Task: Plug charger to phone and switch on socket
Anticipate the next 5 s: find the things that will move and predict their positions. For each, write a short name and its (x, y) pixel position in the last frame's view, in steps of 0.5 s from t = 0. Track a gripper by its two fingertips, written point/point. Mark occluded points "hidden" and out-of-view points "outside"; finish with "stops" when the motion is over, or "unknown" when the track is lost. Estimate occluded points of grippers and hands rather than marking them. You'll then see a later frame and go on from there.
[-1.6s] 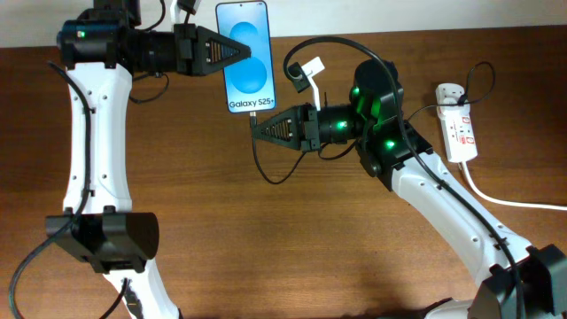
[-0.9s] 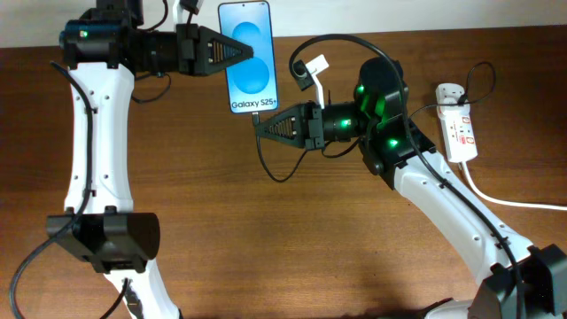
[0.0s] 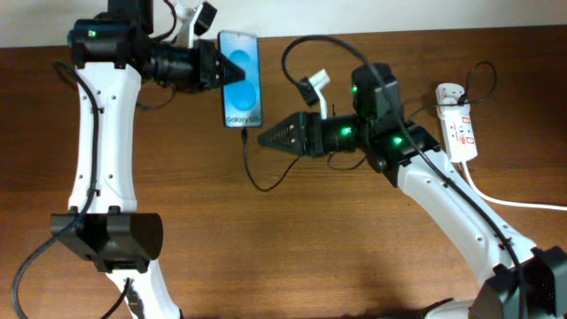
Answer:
blue-screen Galaxy smartphone: (240, 80) (262, 121) (277, 144) (278, 142) (277, 146) stops
black charger cable: (361, 139) (369, 153) (374, 161) stops
robot's left gripper: (242, 75)/(243, 74) (273, 133)/(274, 133) (280, 142)/(281, 141) (279, 138)/(283, 137) (268, 144)/(279, 141) (258, 146)/(282, 141) (229, 85)/(269, 83) (216, 66)/(259, 65) stops
robot's right gripper: (261, 140)/(275, 143) (312, 158)/(344, 164) (314, 160)/(347, 166) (316, 160)/(348, 165) (317, 161)/(351, 166) (322, 167)/(358, 173) (376, 154)/(417, 168) (497, 99)/(537, 124) (480, 110)/(515, 129) (474, 111)/(508, 129) (468, 118)/(500, 137)

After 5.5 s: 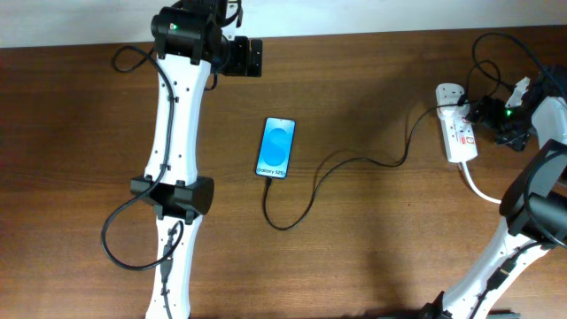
robot's right gripper: (466, 118)/(497, 137) (465, 118)/(496, 137) (464, 118)/(496, 137) (464, 119)/(496, 139) (506, 114)/(541, 144) (458, 179)/(500, 206) (443, 200)/(483, 231) (409, 180)/(453, 194) (414, 192)/(463, 195) (415, 222)/(464, 219) (404, 218)/(452, 209)

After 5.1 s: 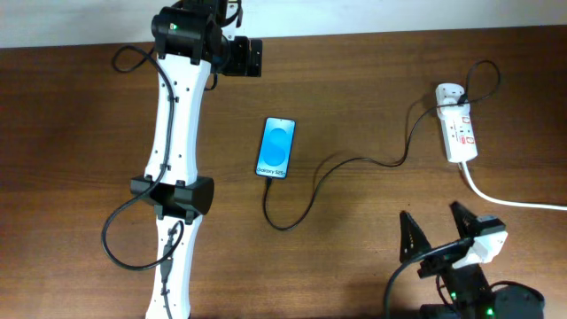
robot's right gripper: (403, 212)/(451, 202) (396, 188)/(444, 176) (395, 188)/(441, 179) (390, 195)/(434, 187) (393, 194)/(439, 187) stops

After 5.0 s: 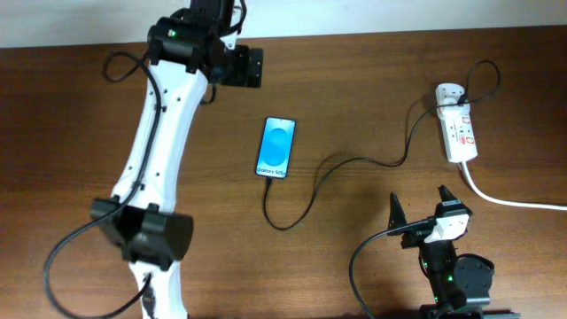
robot's left gripper: (208, 72)/(254, 74) (166, 113)/(216, 114) (132, 165)/(185, 161) (128, 184)/(182, 188) (128, 187)/(181, 188) (132, 193)/(184, 189) (132, 209)/(179, 200) (138, 207)/(185, 200) stops

